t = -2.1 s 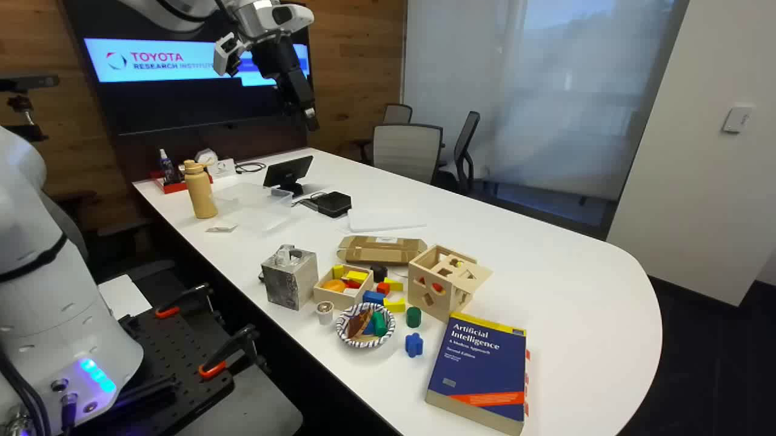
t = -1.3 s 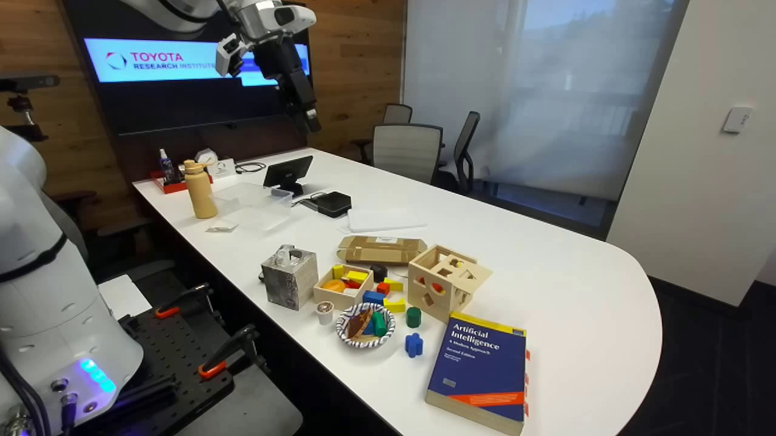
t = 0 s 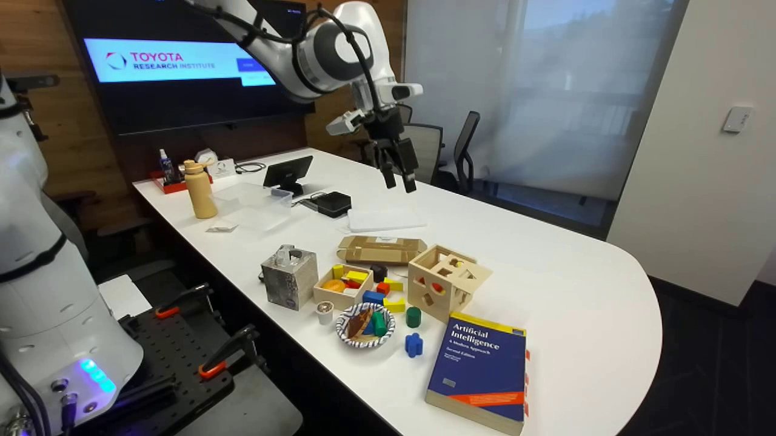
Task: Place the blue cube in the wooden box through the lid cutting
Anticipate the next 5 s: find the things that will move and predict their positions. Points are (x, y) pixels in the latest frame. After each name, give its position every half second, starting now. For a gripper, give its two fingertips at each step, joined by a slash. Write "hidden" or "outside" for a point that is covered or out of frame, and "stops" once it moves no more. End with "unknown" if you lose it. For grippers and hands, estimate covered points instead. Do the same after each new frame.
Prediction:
blue block: (413, 345) (413, 345) (413, 345) (413, 345) (413, 345) (413, 345) (413, 345) (418, 329) (429, 295) (443, 254) (452, 237)
gripper: (412, 190)/(393, 186) (424, 250)/(403, 240) (431, 290)/(409, 275) (435, 321)/(414, 302) (425, 347)/(406, 324) (419, 359)/(403, 334) (412, 355)/(405, 344) (414, 346)/(407, 336) (435, 299)/(427, 290) (449, 256)/(438, 250) (456, 238)/(444, 234)

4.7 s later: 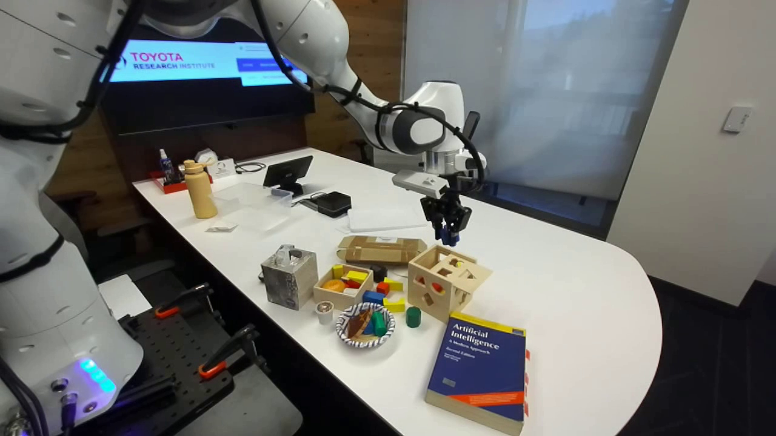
blue block: (450, 235) (454, 239) (457, 244) (455, 248) (453, 252) stops
gripper: (452, 243)/(441, 239) (459, 241)/(447, 237) (463, 252)/(451, 249) (462, 257)/(450, 253) (458, 260)/(446, 255) stops

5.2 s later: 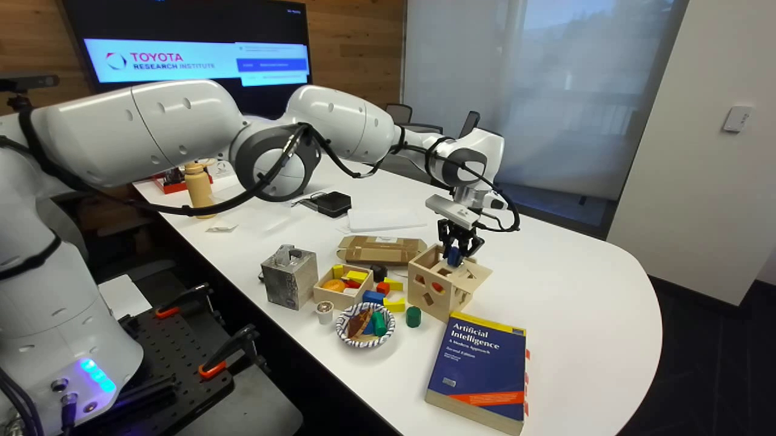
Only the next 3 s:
gripper: (457, 264)/(447, 258) (457, 265)/(446, 258) (452, 267)/(443, 260) (449, 268)/(440, 261) (455, 267)/(436, 253) (457, 263)/(437, 247) (460, 244)/(438, 230)

